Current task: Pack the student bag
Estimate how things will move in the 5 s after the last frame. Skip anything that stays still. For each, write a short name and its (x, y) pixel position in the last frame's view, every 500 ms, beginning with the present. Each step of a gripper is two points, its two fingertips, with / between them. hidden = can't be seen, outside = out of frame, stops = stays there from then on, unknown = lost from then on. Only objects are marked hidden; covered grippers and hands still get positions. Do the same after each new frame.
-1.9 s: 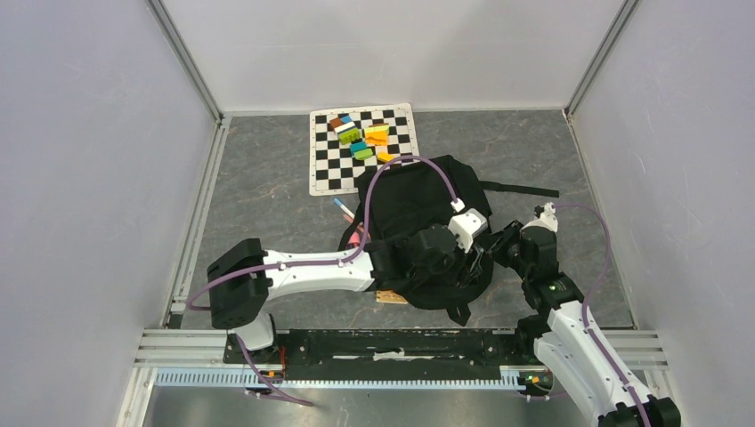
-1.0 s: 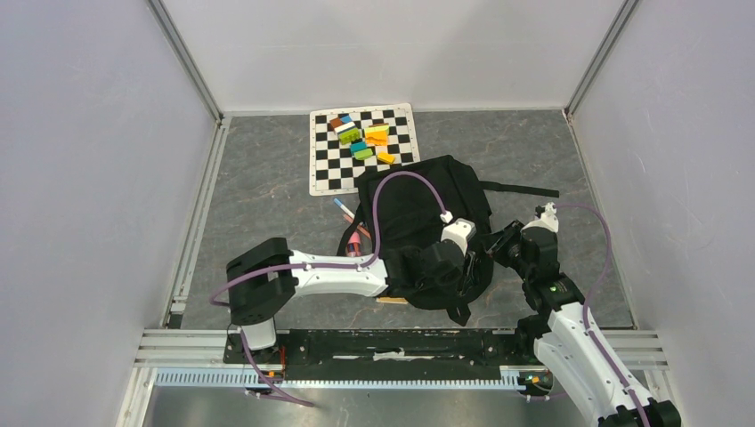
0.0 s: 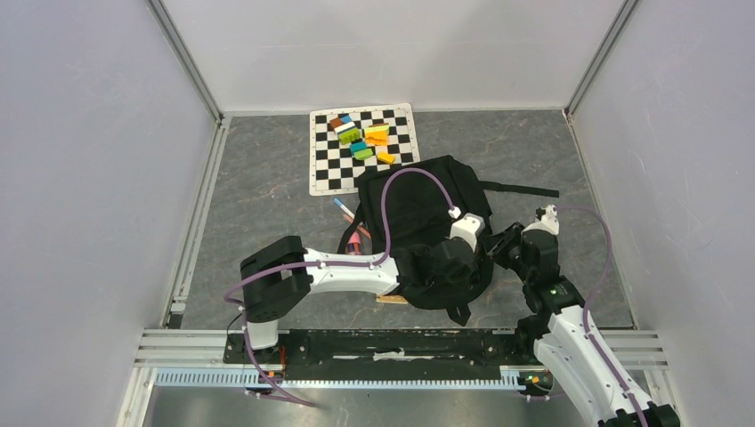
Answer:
robot's left gripper: (477, 271)/(477, 271) (473, 280)/(473, 280) (462, 285)/(462, 285) (450, 294)/(450, 294) (431, 298)/(431, 298) (432, 303)/(432, 303) (435, 302)/(435, 302) (434, 299)/(434, 299) (414, 288)/(414, 288) (383, 278)/(383, 278) (381, 263)/(381, 263)
robot's right gripper: (483, 239)/(486, 241) (485, 241)/(485, 241) (487, 243)/(487, 243) (487, 241)/(487, 241) (489, 234)/(489, 234) (480, 227)/(504, 234) (466, 254)/(487, 258) (472, 267)/(474, 267) (488, 256)/(488, 256) (493, 250)/(493, 250) (494, 251)/(494, 251)

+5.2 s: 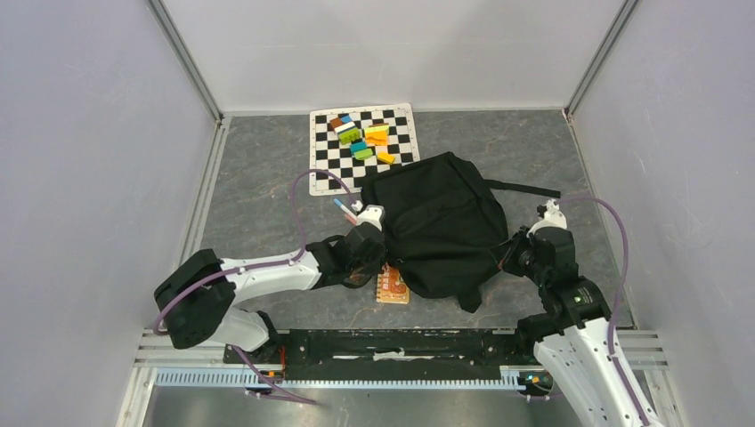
black backpack: (438, 226) (447, 223) (444, 230) (445, 231) (445, 231) (446, 233) (445, 234) stops
robot's left gripper: (382, 259)/(382, 259) (386, 258)/(386, 258) (383, 267)/(383, 267) (383, 269)/(383, 269) (383, 268)/(383, 268) (380, 255)/(380, 255) (372, 240)/(372, 240) (358, 240)/(374, 243) (362, 222)/(389, 230) (377, 223)/(400, 227) (383, 232)/(402, 232)
robot's right gripper: (495, 249)/(495, 249) (502, 235)/(514, 239) (462, 239)/(488, 229) (411, 283)/(428, 257) (416, 284)/(422, 273) (422, 279)/(422, 279) (425, 284)/(425, 284) (417, 297)/(439, 269) (448, 235)/(483, 222) (461, 206)/(482, 200) (458, 202)/(476, 195)

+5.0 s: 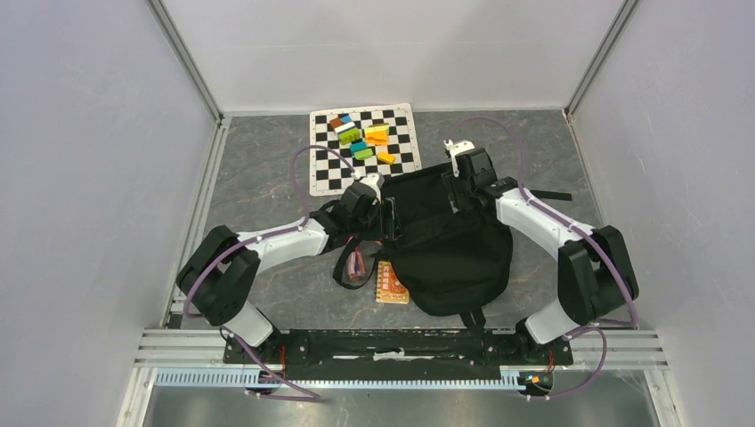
black backpack: (447, 239) (448, 239) (451, 240) (453, 241) (455, 242) (455, 242) (455, 242) (455, 242) (455, 242) (457, 244) (461, 247)
robot's left gripper: (381, 231)/(402, 232) (387, 235)/(401, 235) (391, 239)/(400, 238) (398, 244)/(406, 244) (395, 242)/(410, 244) (392, 251)/(411, 253) (395, 260)/(406, 260) (402, 259)/(402, 259) (404, 260)/(404, 260) (404, 260)/(404, 260) (424, 276)/(424, 276)
robot's right gripper: (458, 201)/(476, 194) (466, 200)/(466, 200) (454, 203)/(454, 203) (427, 220)/(427, 220) (428, 219)/(428, 219) (436, 213)/(436, 213) (434, 211)/(434, 211) (418, 223)/(418, 223) (399, 241)/(399, 241) (396, 246)/(411, 238) (445, 230)/(479, 227)

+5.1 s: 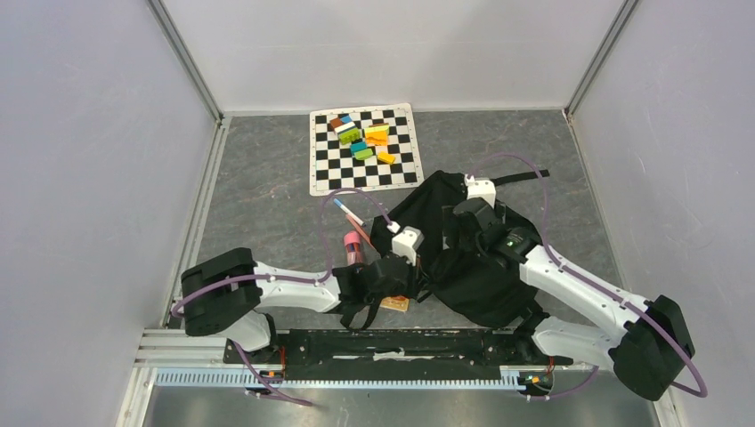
black backpack: (461, 248) (464, 251) (467, 244) stops
robot's left gripper: (429, 278)/(429, 278) (437, 285)/(437, 285) (431, 275)/(452, 289) (416, 238)/(445, 247) (434, 232)/(463, 242) (438, 221)/(468, 232) (434, 204)/(458, 214) (424, 185)/(449, 202) (429, 215)/(459, 228) (438, 233)/(445, 236) (435, 215)/(435, 215)
robot's right gripper: (449, 233)/(484, 230) (470, 239)/(483, 239) (468, 215)/(468, 215) (463, 205)/(463, 205) (478, 233)/(478, 233) (477, 235)/(477, 235) (479, 237)/(479, 237) (486, 236)/(486, 236) (486, 238)/(486, 238) (486, 239)/(486, 239) (494, 243)/(494, 243)

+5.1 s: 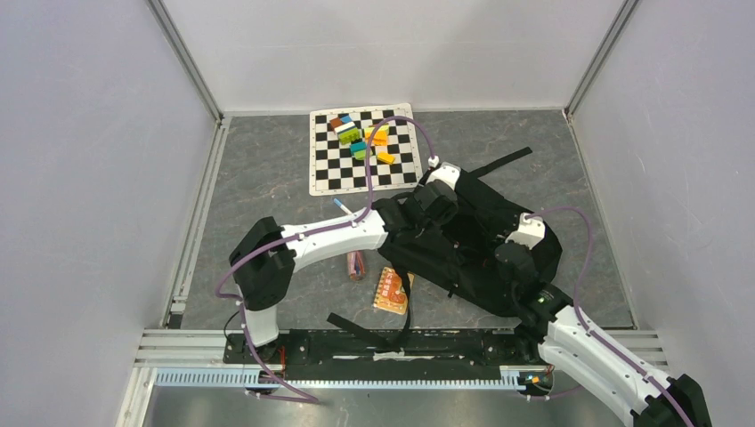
clear tube with pink cap: (355, 256) (355, 256) (355, 256) (355, 256) (354, 253) (375, 268) (394, 310) (403, 312) (410, 297) (438, 255) (489, 234)
robot's left gripper: (434, 214)/(434, 214) (412, 205)/(437, 216) (339, 244)/(372, 248) (334, 264)/(365, 262) (347, 263)/(363, 263) (362, 270)/(375, 276) (392, 313)/(396, 325) (402, 309)/(403, 321) (403, 308)/(404, 320) (405, 253)/(424, 275) (437, 235)/(461, 249)
robot's right gripper: (494, 243)/(494, 243) (481, 242)/(502, 244) (478, 227)/(514, 224) (476, 232)/(511, 228) (468, 234)/(502, 227) (434, 243)/(458, 223) (420, 283)/(423, 256) (415, 313)/(407, 282) (412, 303)/(408, 289) (429, 252)/(438, 241) (488, 234)/(505, 231)

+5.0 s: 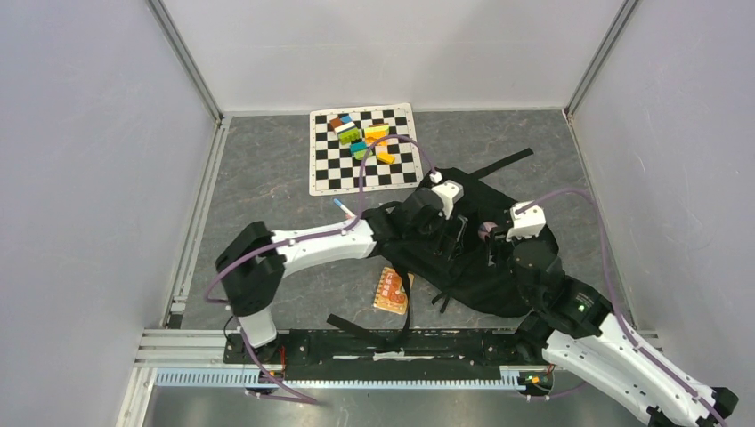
clear tube with pink cap: (490, 235) (485, 230) (473, 237) (467, 233) (464, 230) (464, 229) (464, 228) (465, 228) (470, 231) stops
robot's left gripper: (437, 235)/(461, 249) (440, 228)/(450, 233) (447, 228)/(447, 228) (455, 225)/(455, 225) (451, 226)/(451, 226) (455, 227)/(455, 227) (454, 224)/(454, 224) (453, 225)/(453, 225) (427, 204)/(460, 214) (375, 262)/(405, 269) (366, 290)/(387, 290)
robot's right gripper: (488, 235)/(505, 231) (479, 230)/(496, 227) (466, 242)/(481, 238) (460, 242)/(475, 239) (458, 231)/(473, 228) (456, 242)/(487, 232) (461, 243)/(474, 237) (455, 228)/(467, 223) (457, 225)/(487, 213) (447, 233)/(476, 221) (403, 294)/(423, 280)

